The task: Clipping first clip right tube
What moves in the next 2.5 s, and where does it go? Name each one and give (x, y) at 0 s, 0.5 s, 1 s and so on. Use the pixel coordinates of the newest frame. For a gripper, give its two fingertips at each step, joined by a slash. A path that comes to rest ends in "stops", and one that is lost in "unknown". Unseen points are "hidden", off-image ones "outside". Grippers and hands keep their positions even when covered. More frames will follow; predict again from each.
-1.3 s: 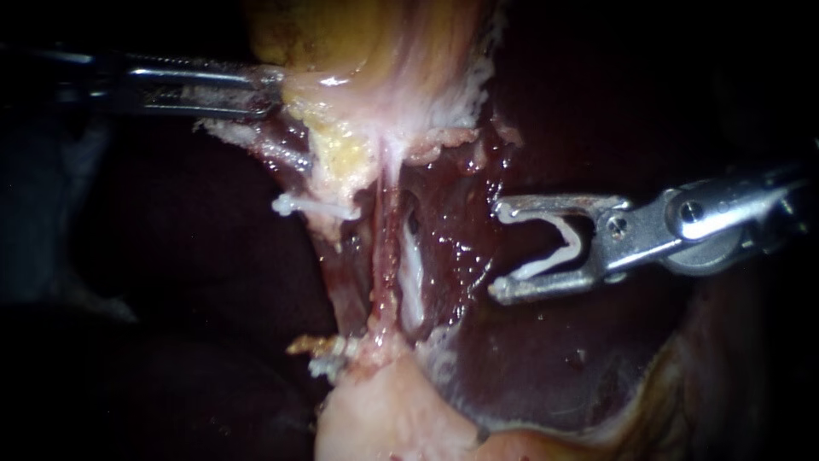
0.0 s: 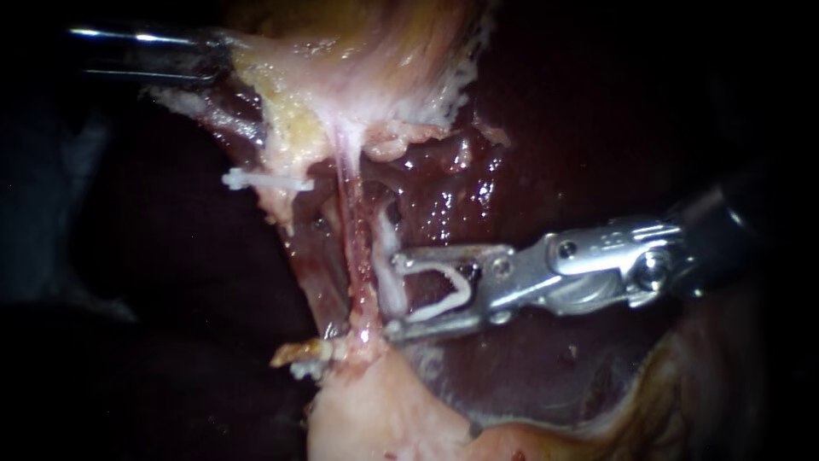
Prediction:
white plastic clip: (435, 287) (372, 303) (353, 323) (346, 355) (345, 362) (346, 362)
right gripper: (395, 261)/(388, 332) (334, 277)/(323, 345) (313, 301)/(305, 370) (299, 335)/(295, 406) (296, 349)/(294, 393) (296, 356)/(296, 373)

